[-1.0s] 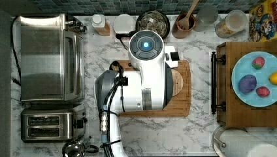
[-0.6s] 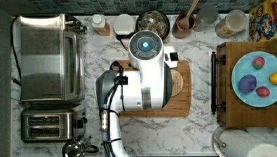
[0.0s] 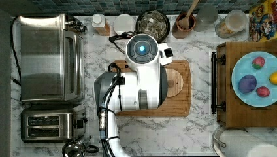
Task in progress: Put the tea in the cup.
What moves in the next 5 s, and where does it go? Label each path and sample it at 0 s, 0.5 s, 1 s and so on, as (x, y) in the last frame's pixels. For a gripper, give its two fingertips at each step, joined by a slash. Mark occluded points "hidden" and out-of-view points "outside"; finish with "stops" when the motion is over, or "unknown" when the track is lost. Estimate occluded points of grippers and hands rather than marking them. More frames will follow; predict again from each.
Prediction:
gripper: (145, 71)/(141, 69) (134, 83)/(130, 82) (131, 86)/(128, 85) (132, 83)/(124, 81) (137, 82)/(119, 77) stops

